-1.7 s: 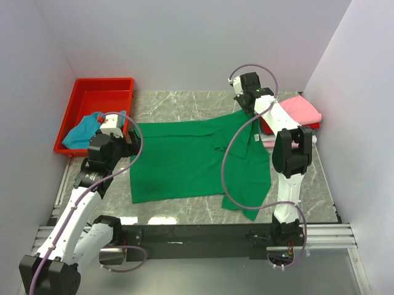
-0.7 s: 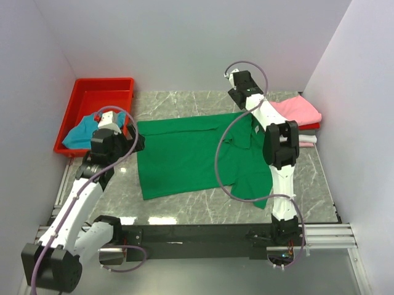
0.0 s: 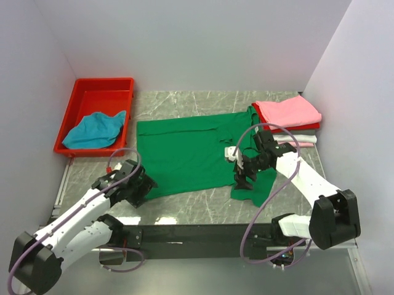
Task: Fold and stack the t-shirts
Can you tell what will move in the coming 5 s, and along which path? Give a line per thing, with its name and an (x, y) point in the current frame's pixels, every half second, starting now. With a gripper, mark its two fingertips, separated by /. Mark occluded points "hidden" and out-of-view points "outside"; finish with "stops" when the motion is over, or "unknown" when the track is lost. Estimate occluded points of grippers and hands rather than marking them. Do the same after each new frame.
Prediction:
green t-shirt: (206, 155) (205, 155) (205, 155) (204, 155) (204, 155) (203, 154) (201, 149) (200, 146) stops
robot's left gripper: (146, 199)/(156, 186) (145, 195)/(148, 190) (144, 190)/(144, 190) (143, 191)/(143, 191) (143, 192)/(143, 192) (143, 191)/(143, 191) (137, 176)/(137, 176) (137, 172)/(137, 172) (143, 174)/(143, 174) (143, 178)/(143, 178) (142, 164)/(142, 164)
robot's right gripper: (233, 188)/(233, 172) (239, 192)/(237, 176) (255, 206)/(250, 190) (266, 210)/(261, 198) (264, 206)/(262, 203) (260, 194)/(260, 194) (253, 155)/(253, 155) (252, 131)/(252, 131) (256, 128)/(256, 128) (258, 129)/(258, 129) (255, 132)/(255, 132)

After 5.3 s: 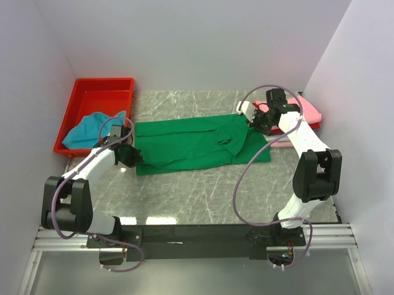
robot's left gripper: (142, 161)/(142, 161) (141, 156)/(141, 156) (139, 155)/(139, 155) (140, 153)/(140, 153) (138, 148)/(146, 138) (133, 176)/(141, 168) (134, 164)/(140, 160) (136, 164)/(141, 161) (138, 166)/(141, 164) (138, 168)/(138, 168) (135, 175)/(135, 175)
robot's right gripper: (256, 130)/(256, 130) (259, 127)/(259, 127) (258, 125)/(258, 125) (258, 125)/(258, 125) (257, 125)/(257, 125) (256, 125)/(256, 125) (255, 126)/(255, 126) (254, 125)/(254, 125) (254, 126)/(254, 126) (254, 126)/(254, 126) (248, 123)/(248, 123)

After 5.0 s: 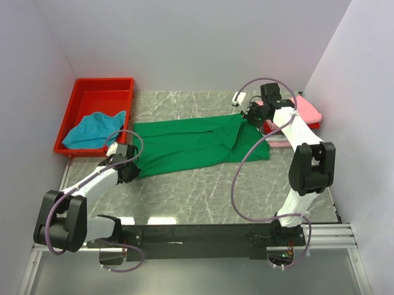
robot's left gripper: (135, 175)/(135, 175) (135, 176)/(135, 176) (135, 176)/(135, 176) (135, 177)/(135, 177) (134, 178)/(134, 178) (132, 169)/(139, 161) (133, 168)/(140, 161) (134, 168)/(141, 161) (137, 168)/(145, 163) (112, 148)/(123, 141) (105, 155)/(117, 149)
robot's right gripper: (249, 123)/(249, 123) (243, 120)/(243, 120) (238, 117)/(238, 117) (235, 117)/(235, 117) (233, 119)/(235, 115) (229, 118)/(234, 110) (224, 138)/(226, 131) (219, 132)/(219, 132) (206, 128)/(211, 118) (177, 182)/(174, 168) (151, 177)/(150, 167)

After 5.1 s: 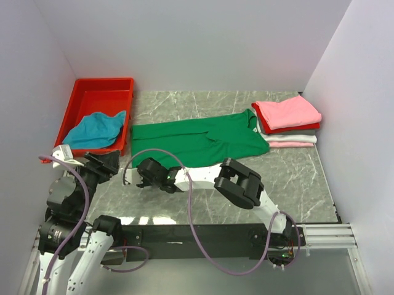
green t-shirt: (198, 144) (197, 152) (195, 176) (195, 176) (195, 176) (193, 175) (175, 160) (175, 159) (175, 159) (176, 158) (190, 147)
robot's left gripper: (106, 155)/(118, 150) (110, 153)/(123, 148) (150, 134)/(160, 130) (199, 124)/(207, 124) (207, 132)/(213, 132) (210, 135)/(210, 135) (167, 119)/(167, 119) (151, 101)/(166, 96) (117, 125)/(137, 122) (122, 139)/(140, 137) (137, 154)/(151, 149)
robot's right gripper: (151, 175)/(151, 168) (157, 188)/(157, 188) (188, 224)/(181, 213) (239, 165)/(244, 150) (250, 159)/(257, 147) (250, 160)/(258, 149) (248, 161)/(255, 152) (213, 127)/(222, 128) (206, 120)/(213, 124) (211, 121)/(211, 121) (227, 104)/(235, 107)

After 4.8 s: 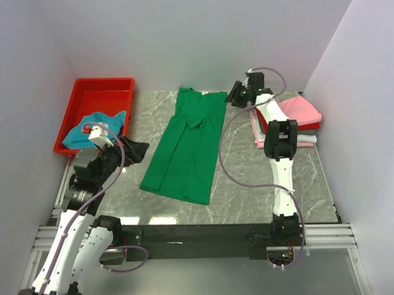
green t-shirt: (190, 147) (190, 147) (190, 147) (191, 150) (191, 156) (192, 163) (193, 166) stops
robot's left gripper: (131, 146)/(148, 143) (143, 176)/(158, 169) (143, 181)/(150, 178) (162, 193)/(162, 193) (168, 208)/(168, 208) (165, 213)/(165, 213) (160, 216)/(165, 214) (177, 189)/(192, 194) (189, 210)/(191, 223) (184, 218)/(183, 232) (176, 206)/(185, 221)
robot's right gripper: (224, 102)/(230, 105) (220, 136)/(228, 130) (216, 168)/(216, 156) (222, 174)/(221, 161) (227, 221)/(219, 208) (221, 213)/(217, 205) (228, 214)/(223, 206) (233, 211)/(227, 199) (232, 210)/(227, 198) (232, 210)/(227, 198) (230, 219)/(223, 209)

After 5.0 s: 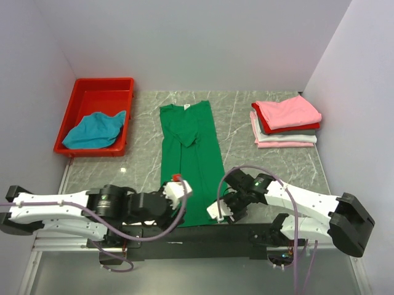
green t-shirt: (193, 166) (193, 166) (193, 166) (193, 166) (192, 165) (191, 162) (190, 160) (191, 159) (194, 154) (196, 151) (196, 151)
robot's left gripper: (176, 206)/(185, 221) (163, 203)/(181, 209) (145, 143)/(157, 136) (157, 118)/(164, 114) (163, 113)/(164, 113) (162, 108)/(164, 106) (146, 100)/(155, 95) (137, 121)/(149, 117) (140, 140)/(153, 140) (164, 154)/(173, 171) (166, 183)/(166, 194)
robot's right gripper: (230, 219)/(223, 209) (230, 221)/(223, 211) (220, 160)/(223, 151) (212, 114)/(220, 116) (210, 116)/(217, 119) (211, 112)/(217, 115) (210, 111)/(214, 114) (212, 114)/(212, 114) (221, 105)/(221, 105) (222, 117)/(231, 116) (225, 169)/(225, 151)

